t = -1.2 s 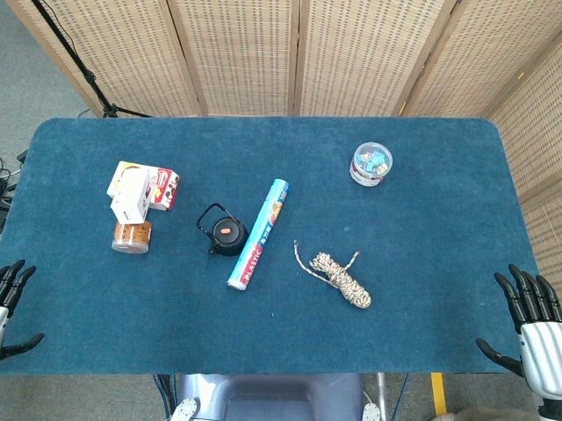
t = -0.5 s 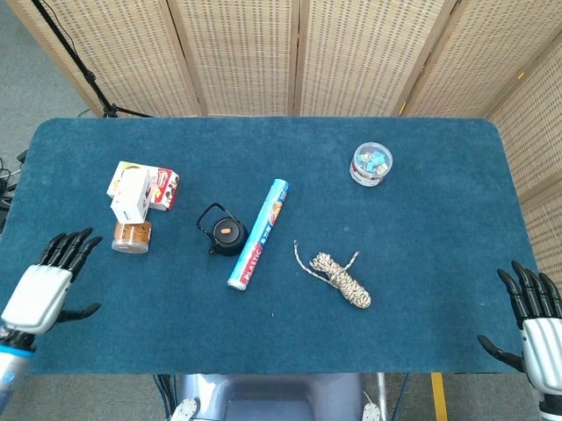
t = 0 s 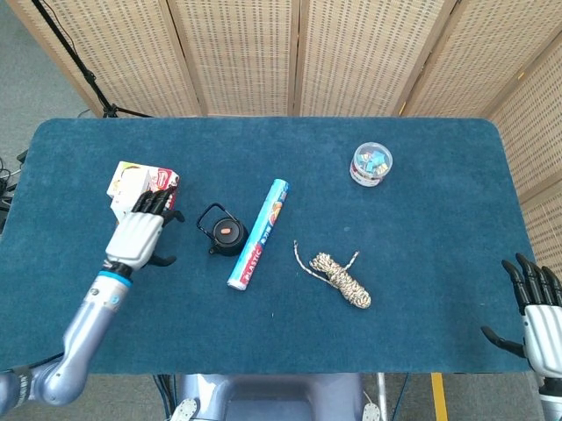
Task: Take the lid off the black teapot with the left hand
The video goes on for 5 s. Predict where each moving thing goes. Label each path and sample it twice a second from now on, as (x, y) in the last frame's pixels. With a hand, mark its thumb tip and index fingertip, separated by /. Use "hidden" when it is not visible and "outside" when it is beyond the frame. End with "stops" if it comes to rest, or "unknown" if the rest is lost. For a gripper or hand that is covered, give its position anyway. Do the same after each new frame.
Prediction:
black teapot lid with orange knob: (227, 232) (227, 232) (227, 232) (227, 232) (227, 232) (227, 232) (227, 232) (227, 230) (228, 228) (221, 233) (209, 259)
left robot hand: (175, 259)/(184, 219) (215, 243)/(223, 216) (219, 238)/(227, 218) (218, 237)/(224, 221) (218, 237)/(222, 224) (219, 236)/(223, 226) (220, 235)/(223, 226) (220, 234)/(223, 225) (221, 232)/(224, 223) (213, 236)/(216, 227) (201, 262)/(205, 253)
right robot hand: (483, 328)/(503, 261) (491, 320)/(515, 253) (495, 318)/(521, 252) (496, 318)/(523, 252) (497, 318)/(525, 252) (499, 318)/(527, 252) (500, 318)/(529, 252) (500, 318)/(529, 252) (500, 318)/(529, 253) (497, 320)/(525, 254) (490, 322)/(515, 256)

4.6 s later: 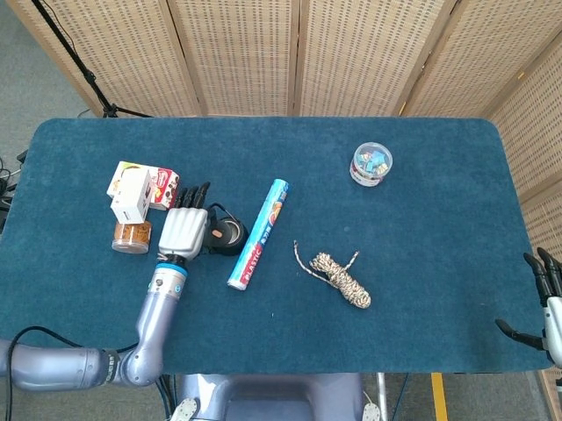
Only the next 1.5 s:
black teapot lid with orange knob: (219, 234) (206, 265) (190, 289) (189, 300)
left robot hand: (211, 238)/(214, 228) (198, 268)/(203, 259) (183, 292)/(188, 283) (181, 299)/(188, 283)
right robot hand: (496, 320)/(524, 254) (489, 323)/(513, 257) (485, 324)/(506, 258) (485, 325)/(506, 258)

